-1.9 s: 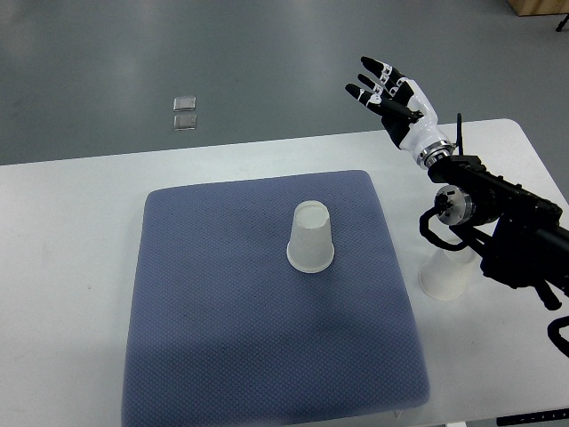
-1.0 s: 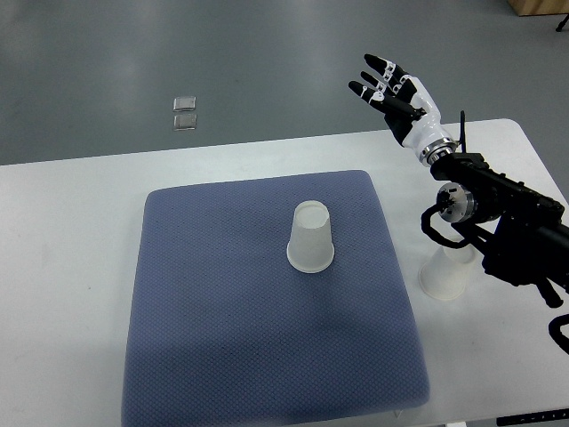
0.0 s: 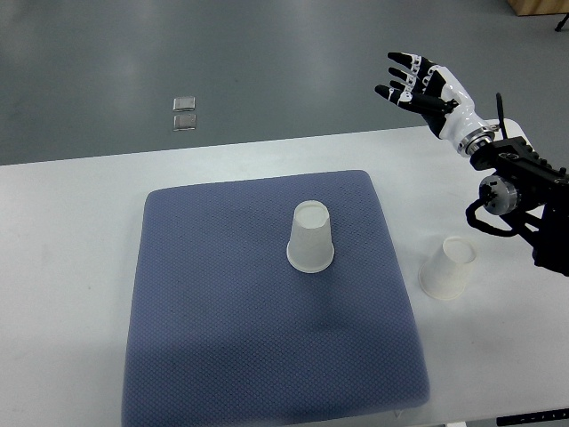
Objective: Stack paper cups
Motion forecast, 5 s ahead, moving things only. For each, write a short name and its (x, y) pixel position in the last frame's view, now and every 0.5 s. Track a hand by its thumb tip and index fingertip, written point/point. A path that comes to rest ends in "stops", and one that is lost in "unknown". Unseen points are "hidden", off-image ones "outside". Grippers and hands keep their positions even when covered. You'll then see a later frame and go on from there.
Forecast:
white paper cup: (447, 270) (447, 270) (447, 270) (447, 270) (447, 270) (447, 270) (449, 269) (450, 270) (450, 270) (447, 269) (448, 254)
robot hand: (375, 89)/(389, 55) (392, 147)/(379, 105) (468, 198)/(434, 170) (495, 231)/(450, 210) (483, 251)/(439, 229) (478, 263)/(436, 240) (478, 271)/(437, 247) (476, 275)/(436, 251) (470, 278)/(434, 254) (463, 273)/(432, 255) (463, 259)/(432, 241)

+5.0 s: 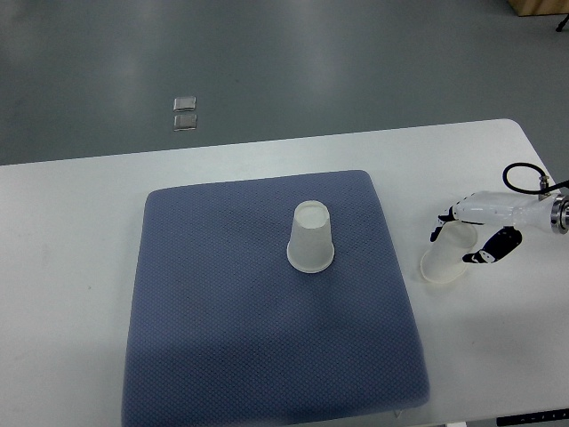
white paper cup: (448, 254) (446, 205) (414, 168) (339, 177) (316, 190) (309, 194) (308, 198) (311, 195) (316, 193) (315, 198) (313, 211)
robot hand: (463, 259)/(432, 240) (461, 211)/(428, 193) (431, 173)/(394, 158) (357, 178)/(316, 169) (331, 190)/(291, 182) (323, 194)/(284, 187) (320, 199)/(283, 190) (323, 196)/(286, 186) (328, 195)/(291, 184) (330, 201)/(293, 189) (336, 211)/(292, 196)

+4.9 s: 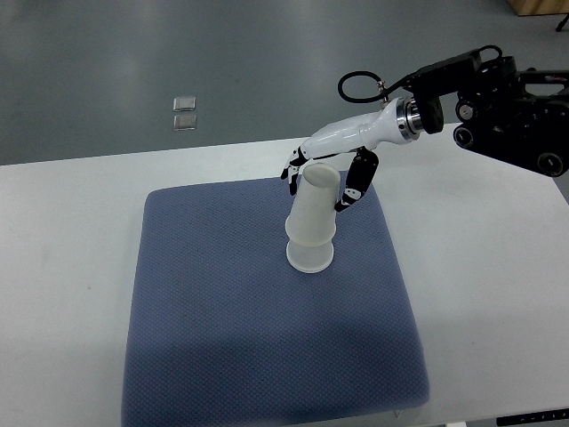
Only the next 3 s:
white paper cup: (313, 206) (311, 231) stops
robot hand: (336, 209)/(293, 194) (336, 221)/(290, 204) (350, 146)/(326, 132) (365, 71)/(362, 59) (377, 18)/(392, 7) (384, 52)/(397, 36) (390, 87)/(401, 65)

